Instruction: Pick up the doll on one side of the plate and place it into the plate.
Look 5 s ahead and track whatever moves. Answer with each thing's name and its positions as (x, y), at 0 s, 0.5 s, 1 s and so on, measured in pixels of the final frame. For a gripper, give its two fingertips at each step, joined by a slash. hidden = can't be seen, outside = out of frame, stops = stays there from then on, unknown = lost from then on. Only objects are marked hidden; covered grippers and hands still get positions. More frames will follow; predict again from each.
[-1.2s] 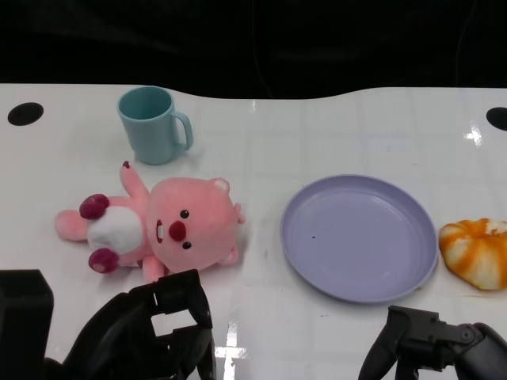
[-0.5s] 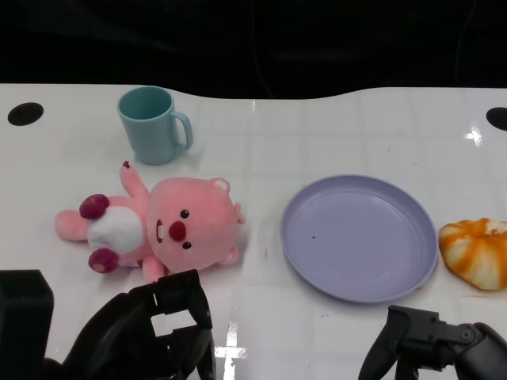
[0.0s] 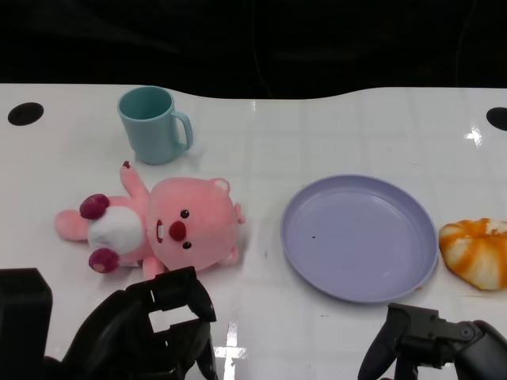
pink plush doll: (158, 226) (158, 226) (158, 226) (158, 226) (158, 226) (158, 223) (157, 219) (157, 217) (156, 218) (161, 223) (173, 216)
left gripper: (206, 328)/(215, 321) (206, 303)/(216, 261) (201, 281)/(210, 206) (173, 273)/(180, 171) (148, 262)/(159, 156) (142, 257)/(152, 169) (136, 252)/(144, 183) (131, 247)/(138, 195) (131, 246)/(139, 200) (137, 253)/(148, 196) (152, 245)/(163, 177)

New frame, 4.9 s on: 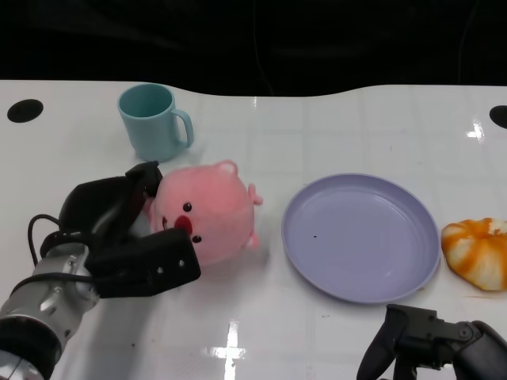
pink plush doll: (166, 220) (203, 199) (270, 189) (346, 181) (348, 193) (350, 206) (352, 215) stops
left gripper: (144, 249)/(156, 183) (181, 228)/(192, 153) (250, 217)/(260, 142) (327, 209)/(336, 135) (328, 214)/(335, 134) (329, 220)/(335, 133) (322, 227)/(328, 135) (281, 243)/(296, 146) (241, 264)/(266, 212) (213, 295)/(233, 282) (200, 330)/(207, 327)

